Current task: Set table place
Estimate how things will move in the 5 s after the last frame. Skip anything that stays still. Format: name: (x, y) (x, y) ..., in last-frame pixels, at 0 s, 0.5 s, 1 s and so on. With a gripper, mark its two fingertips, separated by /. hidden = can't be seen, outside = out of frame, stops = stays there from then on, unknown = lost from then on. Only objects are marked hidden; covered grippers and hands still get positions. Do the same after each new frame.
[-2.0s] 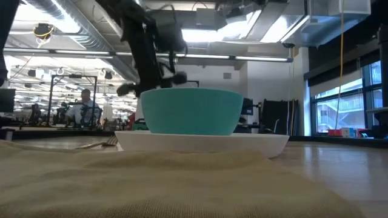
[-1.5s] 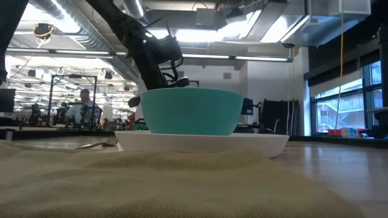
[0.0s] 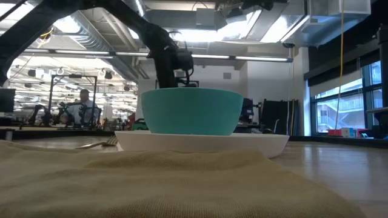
metal spoon: hidden hidden hidden hidden hidden hidden (160, 84) (157, 63) (152, 64) (153, 83) (164, 95)
robot's left gripper: (171, 119)/(178, 118) (165, 129)/(172, 129) (167, 133)/(174, 132) (168, 137)/(175, 136) (169, 141)/(173, 140) (157, 142)/(157, 142) (150, 108)/(150, 108) (161, 61)/(161, 61) (147, 59)/(147, 59) (164, 84)/(164, 84) (158, 106)/(158, 106)
robot's right gripper: (242, 1)/(242, 7) (243, 3)/(244, 9) (245, 4)/(246, 10) (245, 4)/(246, 10) (246, 4)/(246, 10) (250, 6)/(250, 12) (256, 9)/(256, 15) (260, 9)/(260, 15) (260, 9)/(261, 15) (257, 7)/(259, 13) (255, 1)/(256, 8)

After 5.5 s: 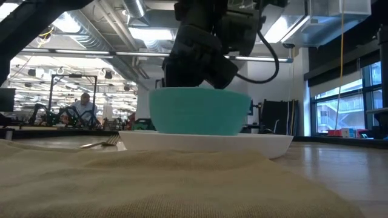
robot's left gripper: (165, 121)/(167, 119) (187, 104)/(192, 99) (188, 61)/(193, 55) outside outside outside outside outside outside outside outside
robot's right gripper: (255, 1)/(256, 8) (255, 1)/(256, 8) outside outside outside outside outside outside outside outside outside

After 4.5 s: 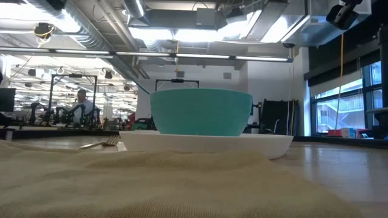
robot's left gripper: outside outside outside (68, 2)/outside (65, 5)/outside (64, 4)/(61, 1) (63, 3)/(63, 2) (64, 4)/(61, 1) (66, 6)/outside (67, 9)/outside (68, 9)/outside
robot's right gripper: outside outside outside outside outside outside/(324, 3) outside/(330, 15) (340, 38)/(333, 53) (341, 38)/(333, 53) outside/(375, 15) outside/(369, 20)

